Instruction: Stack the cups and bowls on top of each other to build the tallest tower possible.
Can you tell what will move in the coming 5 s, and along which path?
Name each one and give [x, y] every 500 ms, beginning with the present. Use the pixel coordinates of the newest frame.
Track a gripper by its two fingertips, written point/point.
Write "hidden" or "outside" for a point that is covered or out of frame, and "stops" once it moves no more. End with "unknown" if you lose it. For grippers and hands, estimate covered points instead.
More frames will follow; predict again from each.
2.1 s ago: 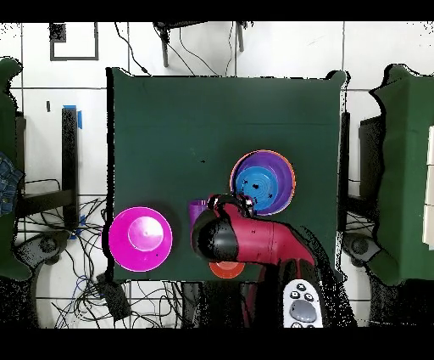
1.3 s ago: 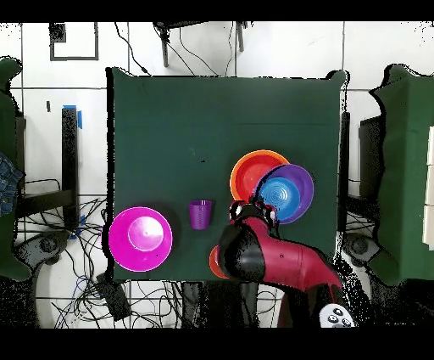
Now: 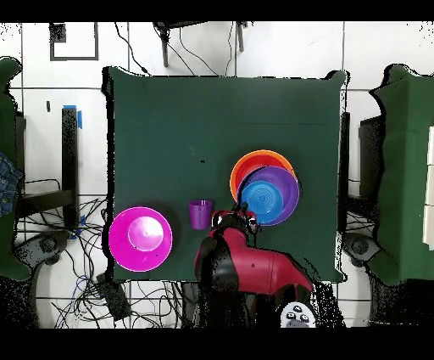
small blue bowl: [262, 202] [259, 202] [261, 203] [265, 204] [268, 204] [269, 204] [269, 204] [271, 205] [271, 206] [269, 204] [266, 204]
gripper: [244, 203]/[244, 203] [240, 204]/[240, 204] [240, 204]/[241, 204] [239, 204]/[246, 204] [241, 205]/[255, 206] [241, 204]/[255, 205] [240, 203]/[254, 204] [241, 202]/[256, 203] [241, 200]/[256, 201] [237, 198]/[252, 199] [236, 197]/[251, 198]

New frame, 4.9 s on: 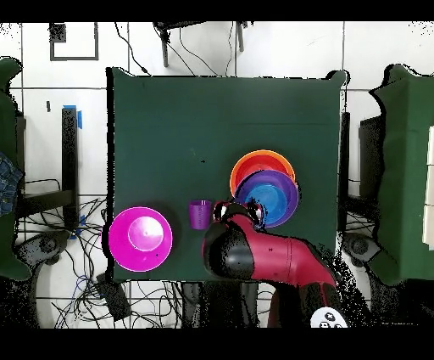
gripper: [235, 197]/[250, 198] [225, 183]/[240, 184] [201, 167]/[217, 167] [179, 160]/[194, 159] [170, 169]/[184, 167] [158, 172]/[172, 170] [149, 174]/[163, 172] [149, 188]/[162, 185] [152, 203]/[165, 198] [155, 206]/[167, 200] [158, 205]/[170, 199]

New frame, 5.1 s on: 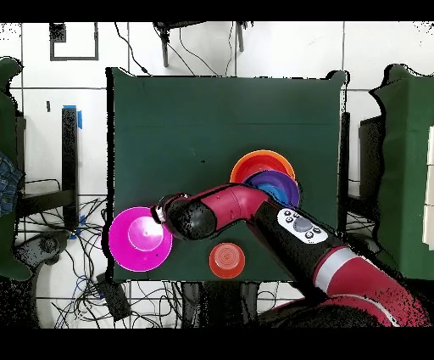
large pink bowl: [140, 239] [140, 239] [140, 239] [140, 239] [140, 239] [140, 240] [139, 239] [138, 239] [141, 236] [152, 220] [167, 193]
gripper: [158, 205]/[170, 199] [156, 209]/[168, 204] [156, 217]/[168, 212] [156, 222]/[167, 217] [154, 226]/[165, 221] [155, 228]/[166, 222] [158, 227]/[168, 221] [161, 226]/[162, 224] [162, 223]/[162, 223] [175, 201]/[175, 201] [196, 178]/[196, 178]

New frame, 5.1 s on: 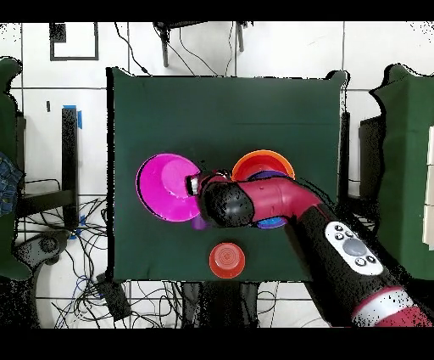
large pink bowl: [170, 187] [190, 162] [212, 149] [213, 170] [228, 194] [241, 209] [245, 213] [247, 213] [251, 215] stops
gripper: [202, 172]/[202, 172] [228, 149]/[228, 149] [252, 137]/[252, 137] [252, 155]/[252, 155] [265, 175]/[265, 175] [273, 188]/[273, 188] [276, 191]/[276, 191] [276, 191]/[276, 191] [280, 194]/[280, 194] stops

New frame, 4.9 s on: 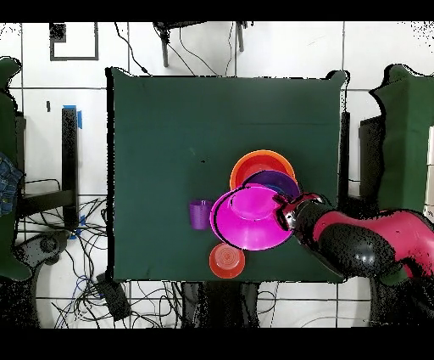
large pink bowl: [252, 217] [256, 221] [259, 228] [258, 232] [259, 232] [263, 235] [265, 235] [265, 231] [264, 229] [267, 229] [278, 232]
gripper: [279, 196]/[279, 196] [283, 200]/[283, 200] [284, 207]/[284, 207] [283, 212]/[283, 212] [284, 215]/[284, 215] [286, 216]/[286, 216] [290, 216]/[290, 216] [289, 213]/[289, 213] [289, 211]/[289, 211] [290, 210]/[290, 210] [288, 206]/[300, 201]

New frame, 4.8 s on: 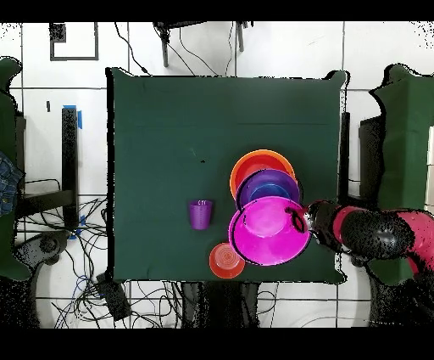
purple bowl: [268, 199] [270, 199] [267, 198] [266, 198] [259, 192] [255, 191] [250, 185] [243, 176] [239, 173] stops
small blue bowl: [267, 203] [269, 204] [265, 203] [266, 203] hidden hidden hidden hidden [232, 174] stops
large pink bowl: [269, 230] [286, 233] [289, 227] [286, 226] [267, 218] [256, 213] [250, 206] [245, 197] [246, 197] [250, 206] [256, 191]
gripper: [291, 207]/[292, 207] [289, 203]/[301, 198] [288, 201]/[301, 195] [286, 197]/[300, 191] [293, 197]/[293, 197] [294, 193]/[294, 193] [289, 192]/[289, 192] [284, 191]/[284, 191] [287, 191]/[287, 191] [288, 190]/[288, 190] [289, 187]/[289, 187]

